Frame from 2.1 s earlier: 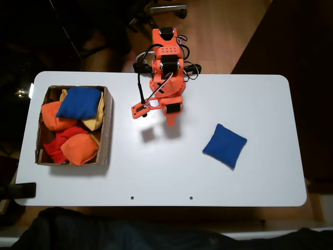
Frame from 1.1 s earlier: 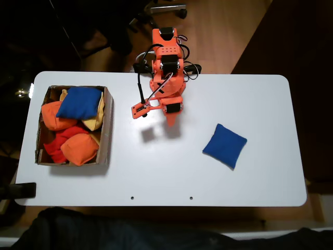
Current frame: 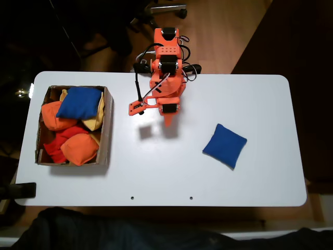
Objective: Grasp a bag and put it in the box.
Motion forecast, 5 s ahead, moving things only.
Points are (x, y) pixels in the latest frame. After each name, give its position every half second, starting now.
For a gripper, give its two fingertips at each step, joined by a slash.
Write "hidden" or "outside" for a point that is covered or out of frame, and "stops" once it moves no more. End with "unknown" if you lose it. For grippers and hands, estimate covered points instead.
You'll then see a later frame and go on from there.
gripper: (167, 126)/(167, 126) (170, 127)/(170, 127) (179, 126)/(179, 126) (187, 128)/(187, 128) (199, 132)/(199, 132) (217, 135)/(217, 135) (236, 138)/(236, 138) (248, 135)/(248, 135) (244, 131)/(244, 131) (241, 133)/(241, 133) (238, 134)/(238, 134)

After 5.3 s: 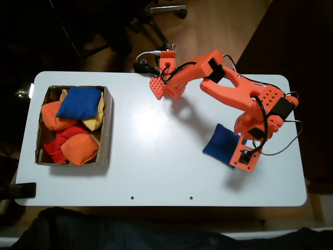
gripper: (236, 133)/(242, 136) (229, 131)/(244, 140) (228, 133)/(243, 143) (223, 132)/(240, 147) (220, 133)/(241, 152) (215, 131)/(235, 150) (214, 132)/(233, 150) (214, 133)/(231, 149) (214, 134)/(227, 146) (214, 134)/(223, 142) (216, 135)/(220, 139)

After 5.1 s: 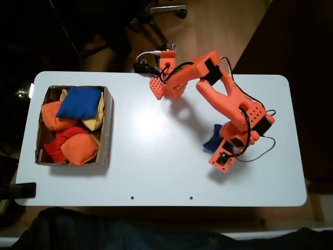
blue bean bag: (223, 142) (225, 143) (227, 145) (230, 147) (234, 151) (216, 147) (181, 140) (137, 130) (92, 117) (58, 109) (39, 114)
gripper: (216, 135)/(220, 138) (217, 136)/(220, 138) (220, 138)/(222, 140) (235, 142)/(238, 144) (235, 145)/(238, 148) (220, 142)/(222, 144) (184, 137)/(185, 139) (144, 129)/(143, 132) (99, 116)/(96, 117) (64, 108)/(60, 109) (45, 114)/(40, 115)

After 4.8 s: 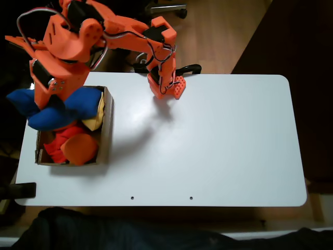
blue bean bag: (43, 109) (33, 120) (31, 127) (31, 133) (43, 139) (51, 142) stops
gripper: (51, 111)/(46, 111) (39, 120)/(33, 121) (36, 128)/(31, 129) (34, 130)/(29, 131) (33, 131)/(16, 135) (32, 127)/(3, 132) (49, 127)/(6, 132) (79, 132)/(35, 144) (116, 139)/(90, 154) (154, 133)/(150, 138) (175, 132)/(176, 134)

